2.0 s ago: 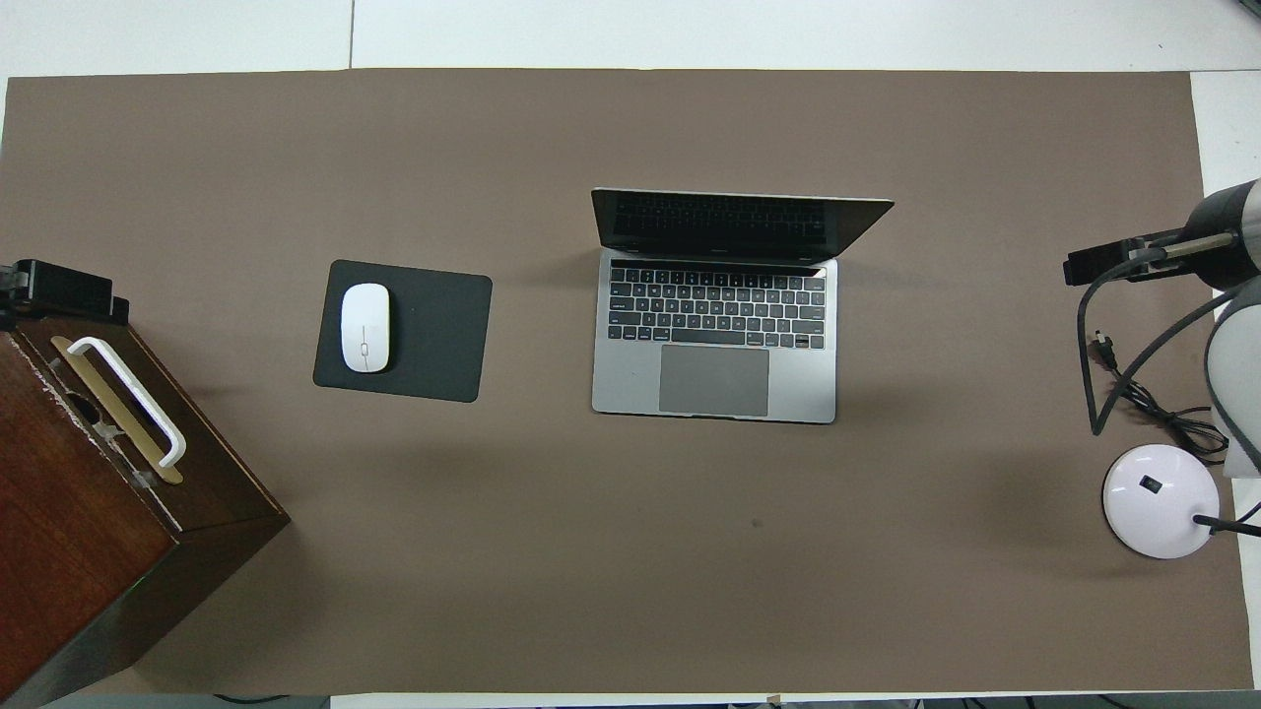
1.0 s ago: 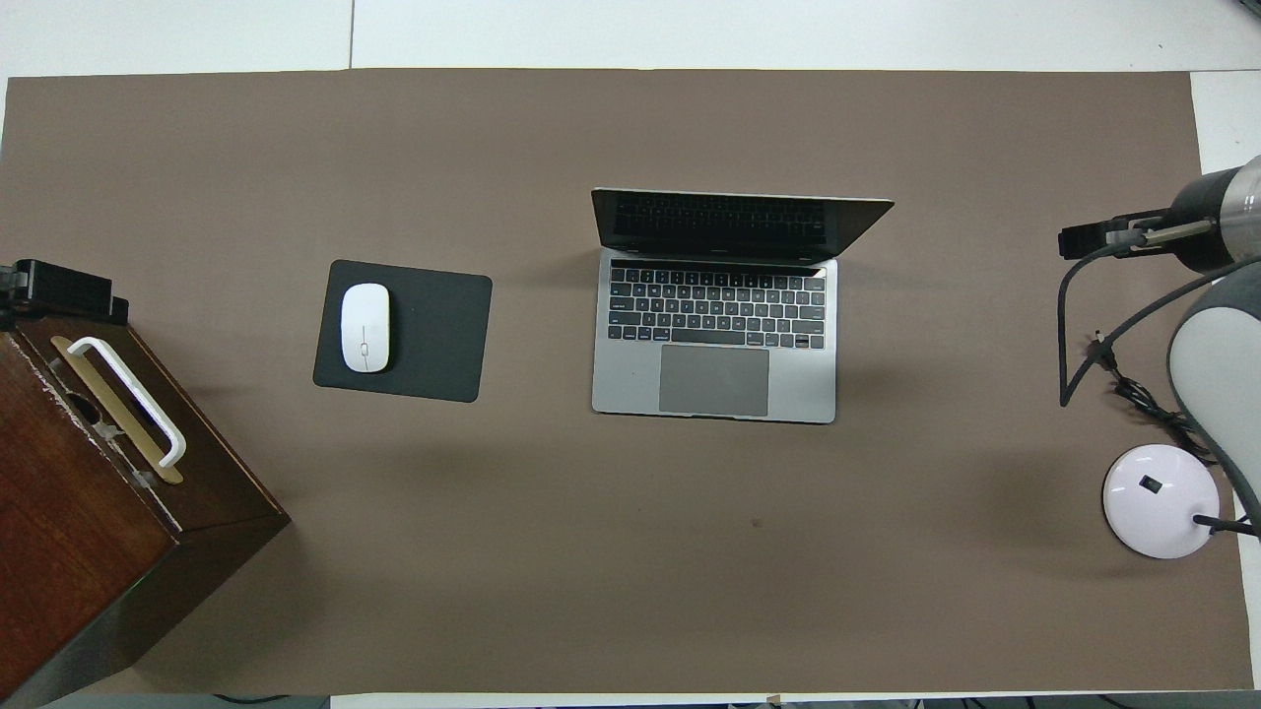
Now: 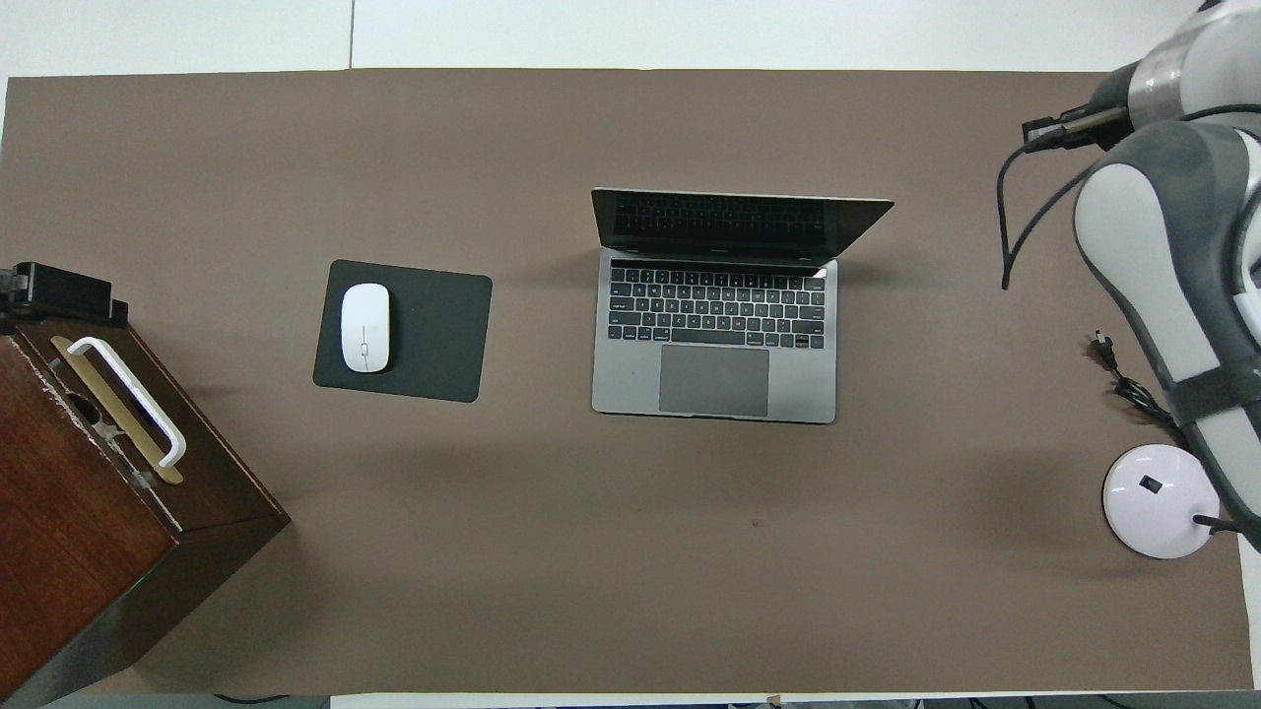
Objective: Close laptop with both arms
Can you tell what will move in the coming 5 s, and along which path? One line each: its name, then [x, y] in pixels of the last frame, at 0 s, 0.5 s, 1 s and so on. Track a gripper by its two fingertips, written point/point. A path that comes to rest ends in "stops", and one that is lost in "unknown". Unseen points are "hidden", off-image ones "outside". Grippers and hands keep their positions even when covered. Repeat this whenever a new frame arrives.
robot's left gripper: [113, 314]/[5, 320] [113, 311]/[9, 319] [79, 309]/[67, 311] [79, 299]/[78, 299] [165, 298]/[164, 298] [291, 317]/[290, 317] [418, 358]/[417, 357] [525, 367]/[524, 366] [564, 372]/[563, 372] [592, 374]/[592, 373] [616, 373]/[615, 373]
robot's right gripper: [1030, 139]/[1029, 139] [899, 116]/[898, 116] [798, 143]/[797, 143] [777, 147]/[776, 147] [768, 138]/[767, 138] [760, 137]/[759, 137] [754, 148]/[754, 148] [754, 152]/[754, 152] [758, 156]/[757, 156] stops

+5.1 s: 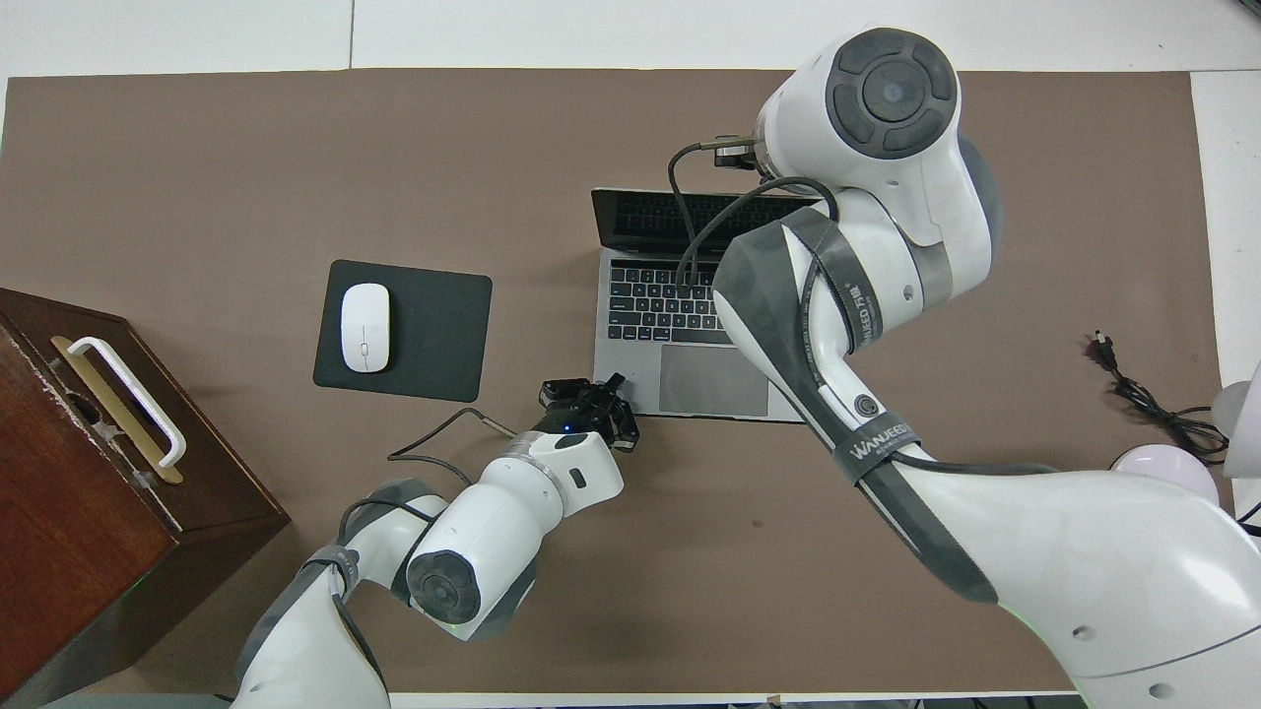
silver laptop: [723, 303] [723, 303] [723, 303] [723, 313] [723, 326] stops
robot's right gripper: [765, 162]/[764, 162] [763, 165]/[762, 165] [761, 169]/[760, 169] [758, 206]/[757, 206] [738, 258]/[737, 258] [738, 324]/[738, 324] [742, 353]/[742, 353] [742, 359]/[741, 359] [742, 360]/[741, 360] [742, 360]/[741, 360] [748, 352]/[747, 352]

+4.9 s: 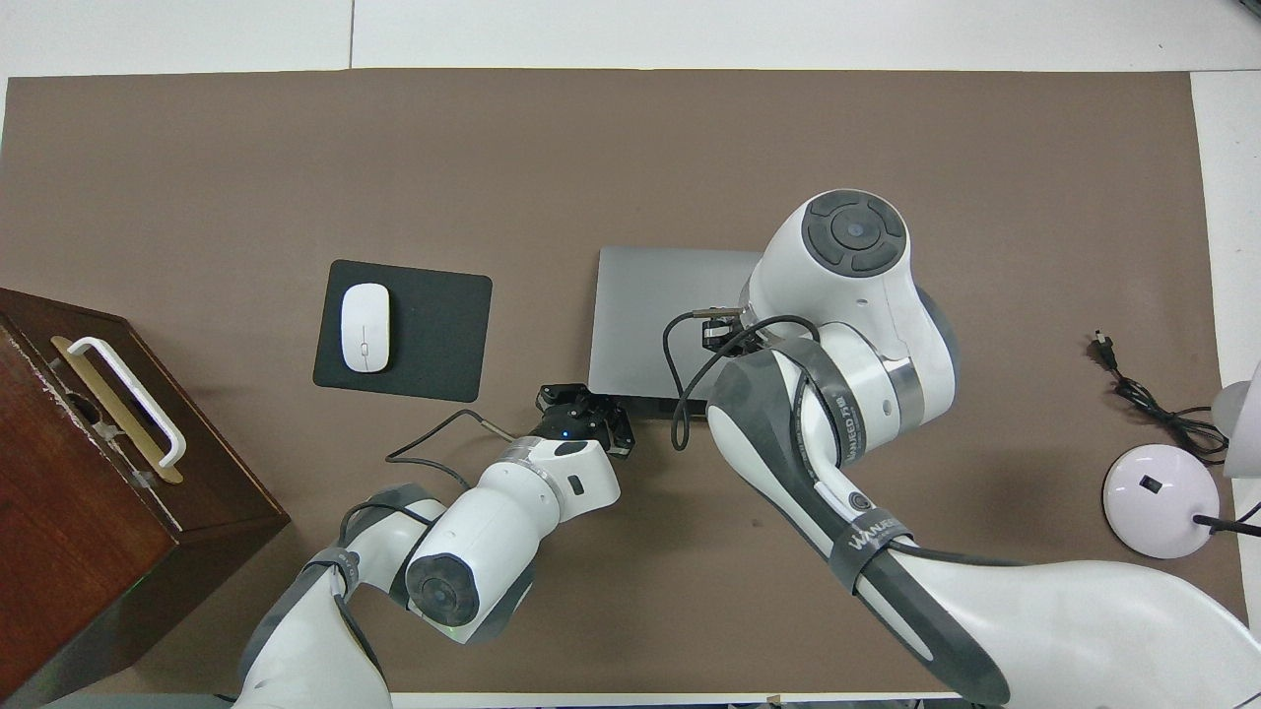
robot's left gripper: [614, 381]/[613, 381] [614, 381]/[613, 381] [611, 379]/[610, 379] [599, 380]/[598, 380] [577, 400]/[576, 400] [520, 424]/[520, 424] [418, 398]/[417, 397] [309, 360]/[267, 354] [190, 302]/[89, 306] [158, 289]/[51, 294] [113, 285]/outside
robot's right gripper: [744, 356]/[744, 356] [822, 284]/[821, 284] [943, 229]/[930, 231] [1157, 237]/[1063, 250] [1170, 279]/[1068, 291] [1186, 289]/[1083, 299] [1248, 293]/[1143, 299] [1210, 293]/[1107, 303] stops

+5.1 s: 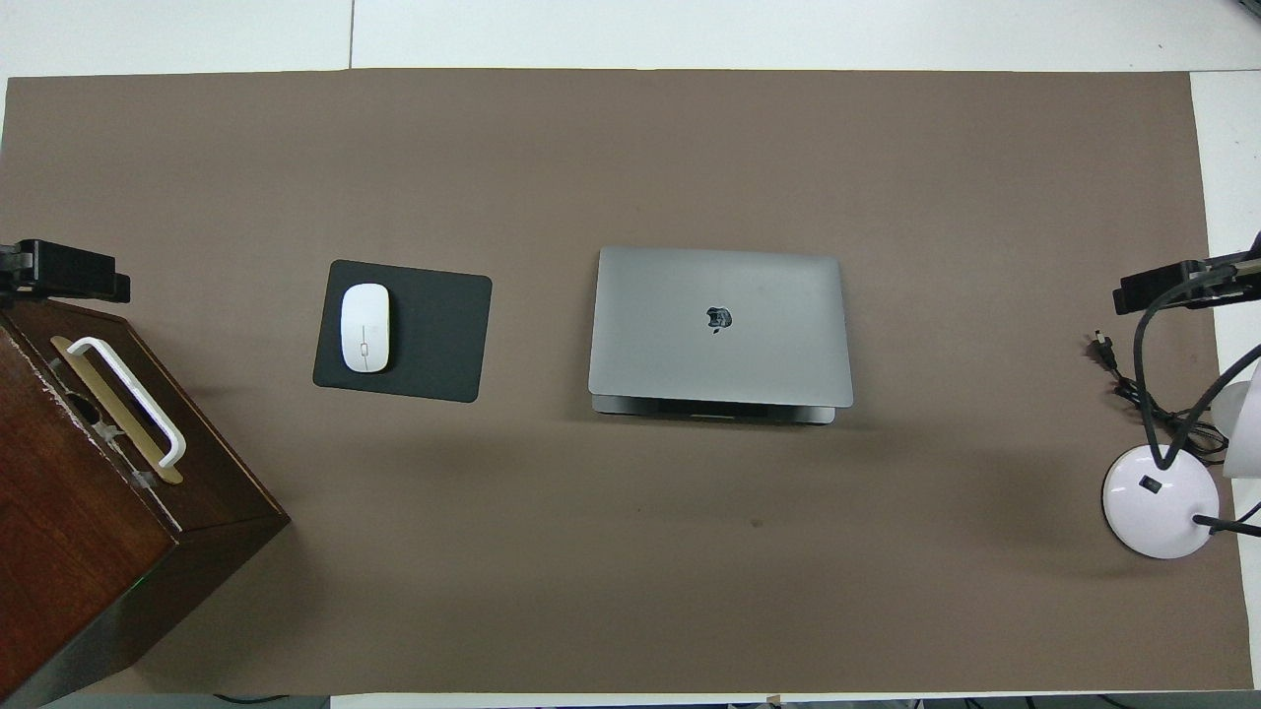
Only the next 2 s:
robot's left gripper: [116, 287]/[3, 294] [121, 310]/[9, 317] stops

